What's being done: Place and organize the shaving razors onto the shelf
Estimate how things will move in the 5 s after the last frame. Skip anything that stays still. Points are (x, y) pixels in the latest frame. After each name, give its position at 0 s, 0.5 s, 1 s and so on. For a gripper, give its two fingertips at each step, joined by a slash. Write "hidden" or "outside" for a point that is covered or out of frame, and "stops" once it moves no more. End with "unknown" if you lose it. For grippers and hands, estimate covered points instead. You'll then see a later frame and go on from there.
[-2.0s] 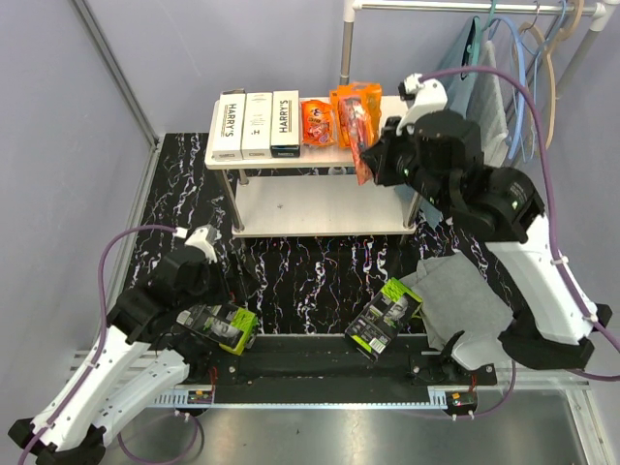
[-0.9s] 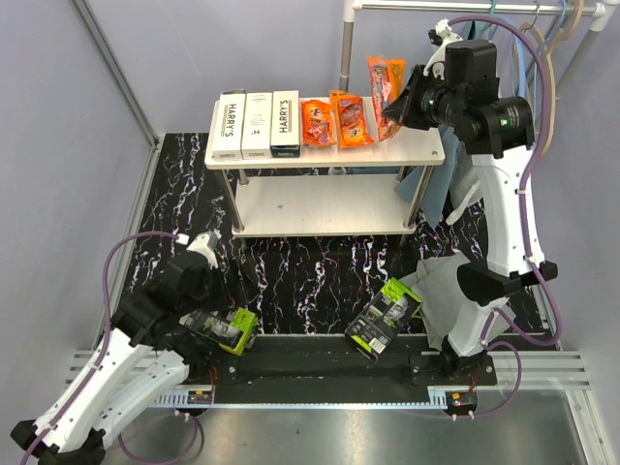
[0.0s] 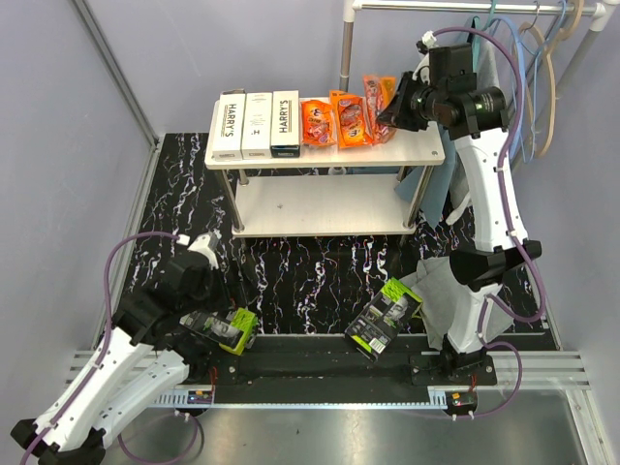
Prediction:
black and green razor box: (384, 319) (384, 319) (384, 319) (384, 319) (384, 319) (384, 319) (384, 319) (384, 319) (377, 316) (348, 321) (341, 330)
robot's left gripper: (227, 297)/(258, 291) (227, 298)/(259, 292) (227, 298)/(259, 292) (233, 298)/(264, 293) (261, 296)/(289, 290) (310, 298)/(338, 294) (331, 308)/(360, 306) (336, 309)/(365, 307) (344, 328)/(373, 328) (322, 352)/(352, 352) (299, 357)/(329, 353)
robot's right gripper: (382, 120)/(383, 121) (367, 116)/(392, 123) (379, 101)/(412, 111) (388, 122)/(420, 134) (400, 202)/(428, 216) (391, 256)/(415, 278) (390, 286)/(412, 312) (381, 304)/(404, 328) (372, 301)/(395, 323) (336, 317)/(364, 330) (341, 331)/(367, 346)

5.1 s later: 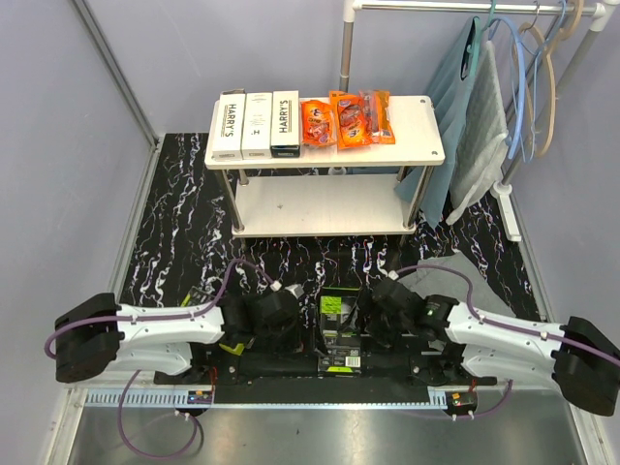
black and green razor box: (340, 331) (340, 331) (340, 330) (335, 328) (328, 313) (332, 304) (335, 295) (337, 290) (344, 289) (346, 290) (347, 314)
robot's left gripper: (298, 357)/(327, 352) (307, 354)/(336, 348) (309, 350)/(337, 343) (311, 347)/(339, 341) (290, 322)/(315, 318) (289, 328)/(311, 324) (315, 326)/(331, 323) (326, 326)/(338, 325) (327, 326)/(334, 325) (328, 326)/(334, 325) (319, 336)/(329, 335)
robot's right gripper: (341, 332)/(367, 347) (342, 329)/(364, 344) (343, 325)/(361, 340) (329, 332)/(341, 340) (332, 316)/(343, 322) (344, 312)/(354, 317) (339, 302)/(347, 307) (339, 298)/(345, 303) (345, 297)/(352, 301) (347, 297)/(355, 303) (364, 271)/(385, 282)

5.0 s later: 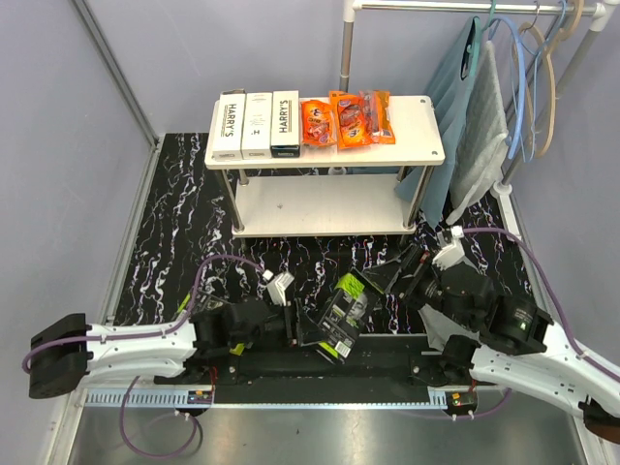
black and green razor box: (347, 315) (363, 282) (373, 251) (370, 229) (385, 203) (385, 197) (384, 192) (382, 195) (376, 199) stops
robot's left gripper: (319, 336)/(329, 335) (337, 308)/(349, 307) (351, 279)/(363, 275) (350, 253)/(361, 245) (374, 222)/(383, 211) (371, 218)/(381, 206) (374, 212)/(383, 201) (372, 221)/(384, 205) (366, 230)/(385, 209) (355, 234)/(379, 216) (347, 238)/(373, 222)
robot's right gripper: (364, 271)/(385, 282) (385, 277)/(406, 288) (393, 278)/(415, 289) (403, 281)/(423, 293) (407, 278)/(426, 290) (413, 282)/(431, 293) stops

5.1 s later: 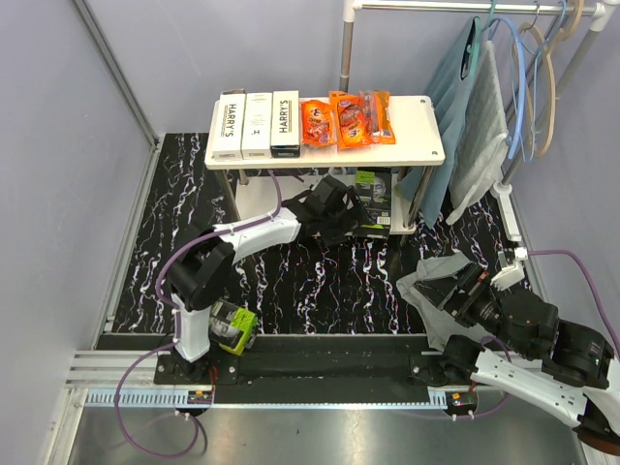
black and green razor box: (217, 322) (217, 322) (217, 322) (217, 322) (217, 322) (217, 322) (217, 322) (217, 322) (217, 322) (223, 318) (255, 316)
robot's left gripper: (346, 237)/(372, 221) (353, 234)/(378, 219) (350, 238)/(375, 223) (352, 232)/(377, 222) (300, 286)/(324, 278) (227, 323)/(250, 304) (208, 319)/(235, 296) (202, 297)/(231, 274) (192, 271)/(219, 248) (193, 277)/(222, 255) (195, 277)/(226, 258)
robot's right gripper: (416, 283)/(433, 294) (416, 283)/(433, 295) (416, 284)/(433, 296) (413, 285)/(430, 296) (378, 291)/(399, 301) (321, 300)/(347, 308) (256, 289)/(282, 292) (233, 308)/(259, 305) (238, 316)/(250, 313) (251, 313)/(254, 313) (275, 327)/(277, 327)

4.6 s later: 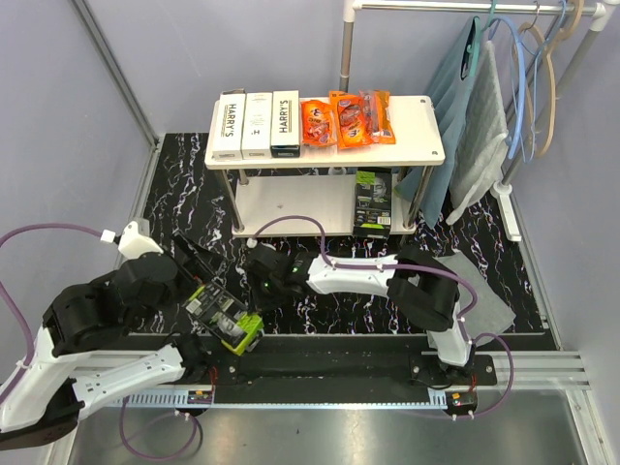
black and green razor box: (224, 318) (262, 316) (292, 306) (293, 306) (294, 307) (297, 312) (299, 322) (300, 321) (301, 318) (332, 300) (363, 281)
robot's left gripper: (193, 277)/(222, 256) (198, 281)/(230, 263) (236, 307)/(269, 295) (251, 304)/(283, 293) (271, 303)/(301, 296) (277, 309)/(298, 303) (275, 331)/(300, 322) (269, 332)/(297, 323) (267, 328)/(293, 318) (259, 299)/(288, 289) (275, 286)/(299, 283)
robot's right gripper: (253, 313)/(255, 313) (285, 333)/(287, 332) (325, 340)/(336, 339) (322, 327)/(351, 331) (299, 314)/(322, 322) (297, 322)/(313, 328) (301, 331)/(322, 338) (296, 335)/(316, 344) (301, 333)/(307, 337) (300, 319)/(309, 321) (355, 300)/(361, 303)

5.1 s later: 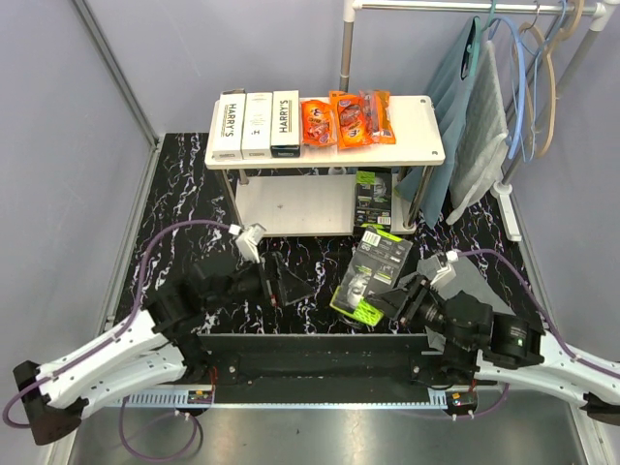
black and green razor box: (371, 276) (375, 274) (373, 271) (372, 270) (370, 271) (362, 275) (342, 266) (335, 243) (338, 219) (338, 206) (339, 202)
robot's left gripper: (293, 289)/(314, 289) (327, 294)/(343, 299) (337, 297)/(349, 300) (345, 298)/(350, 299) (342, 300)/(347, 301) (334, 303)/(342, 304) (315, 293)/(324, 290) (317, 269)/(326, 263) (323, 246)/(332, 239) (325, 233)/(334, 225) (325, 226)/(334, 218)
robot's right gripper: (367, 298)/(373, 301) (371, 298)/(378, 299) (364, 293)/(370, 294) (365, 291)/(371, 292) (366, 285)/(379, 289) (381, 271)/(395, 279) (384, 273)/(398, 281) (386, 276)/(400, 284) stops

